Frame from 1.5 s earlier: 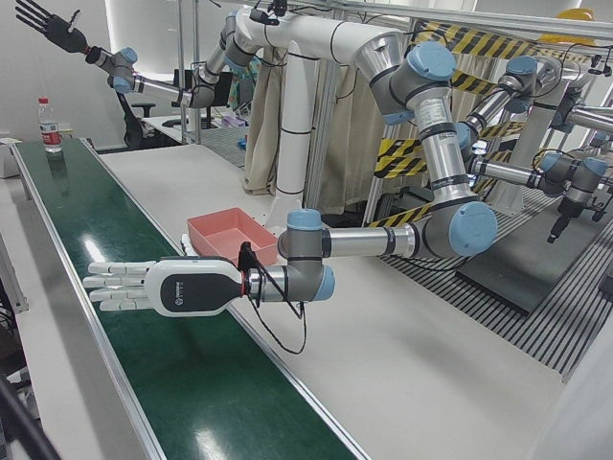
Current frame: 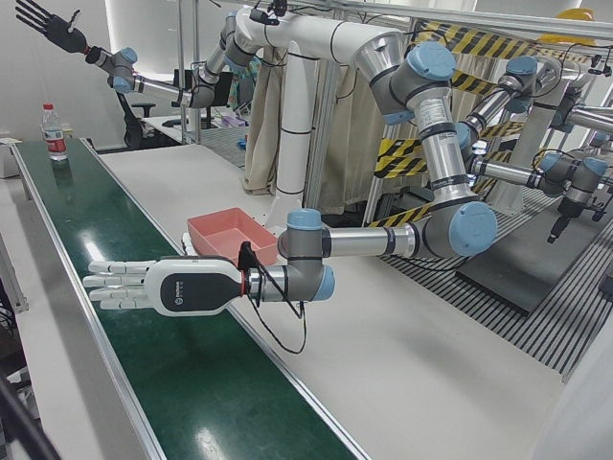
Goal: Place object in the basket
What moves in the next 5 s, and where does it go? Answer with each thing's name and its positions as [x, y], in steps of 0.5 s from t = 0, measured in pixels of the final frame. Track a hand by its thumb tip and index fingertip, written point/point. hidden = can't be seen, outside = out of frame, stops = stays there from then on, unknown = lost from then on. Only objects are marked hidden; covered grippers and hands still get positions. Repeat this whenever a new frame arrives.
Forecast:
clear water bottle with red cap: [54, 135] [56, 138] [58, 140] [60, 143] [62, 146] [64, 148] [65, 151] [67, 152] [69, 155] [71, 157] [73, 160]
right robot hand, white: [184, 236]/[89, 267] [183, 232]/[88, 262] [182, 229]/[86, 257] [181, 226]/[85, 253] [179, 225]/[83, 252] [177, 224]/[81, 250] [175, 223]/[80, 249] [175, 225]/[80, 250] [176, 227]/[81, 253] [176, 229]/[82, 258] [177, 232]/[82, 263]

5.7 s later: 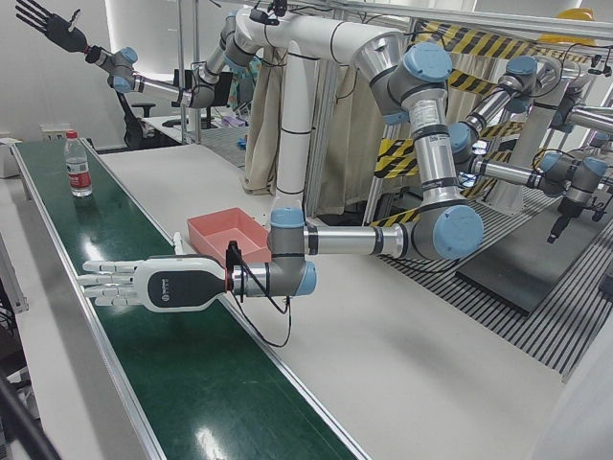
clear water bottle with red cap: [78, 166] [80, 169] [82, 173] [84, 177] [87, 179] [89, 182] [92, 186] [96, 191] [99, 195] [101, 199] [104, 204]
right robot hand, white: [177, 234]/[83, 265] [177, 235]/[83, 267] [177, 236]/[83, 269] [176, 237]/[82, 270] [175, 238]/[82, 271] [173, 238]/[82, 271] [172, 238]/[81, 269] [171, 235]/[77, 265] [168, 233]/[76, 262] [167, 231]/[76, 258] [169, 226]/[78, 251]

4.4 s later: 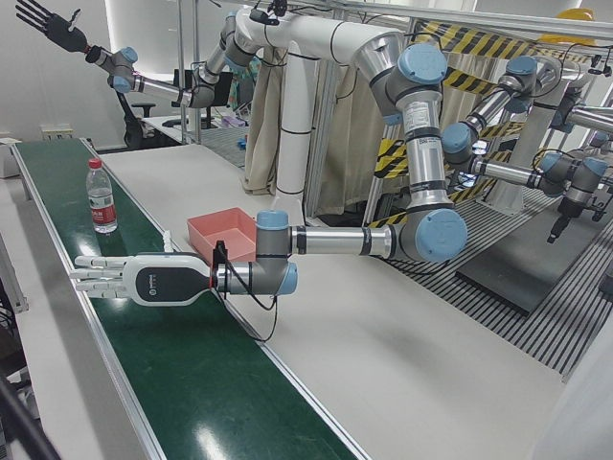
clear water bottle with red cap: [101, 197] [104, 202] [107, 207] [110, 212] [114, 217] [117, 222] [121, 227] [126, 233] [130, 240] [134, 244] [137, 247]
right robot hand, white: [167, 232]/[76, 260] [168, 227]/[77, 253] [170, 222]/[79, 247] [169, 222]/[81, 246] [169, 221]/[82, 245] [169, 217]/[84, 240] [168, 215]/[84, 239] [164, 213]/[79, 236] [160, 211]/[74, 232] [151, 219]/[74, 235] [142, 228]/[111, 233]

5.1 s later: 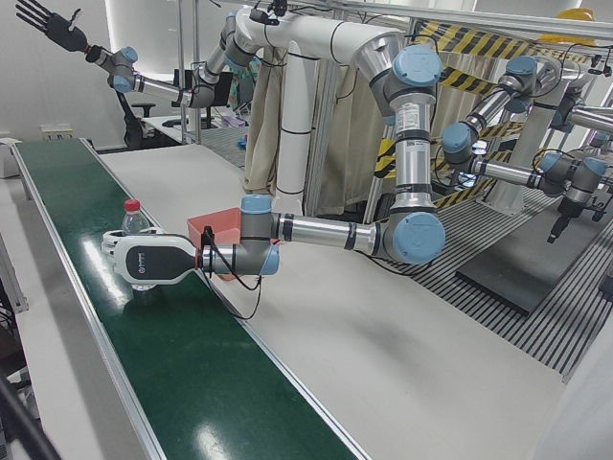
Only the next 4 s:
clear water bottle with red cap: [138, 247] [153, 226] [168, 204] [184, 184] [201, 179] [216, 180] [219, 209] [222, 238] [225, 238]
right robot hand, white: [141, 230]/[120, 232] [158, 211]/[137, 212] [174, 191]/[155, 191] [191, 173]/[172, 172] [209, 169]/[189, 167] [225, 163]/[203, 162] [232, 148]/[196, 156] [238, 134]/[189, 151] [239, 133]/[189, 150]

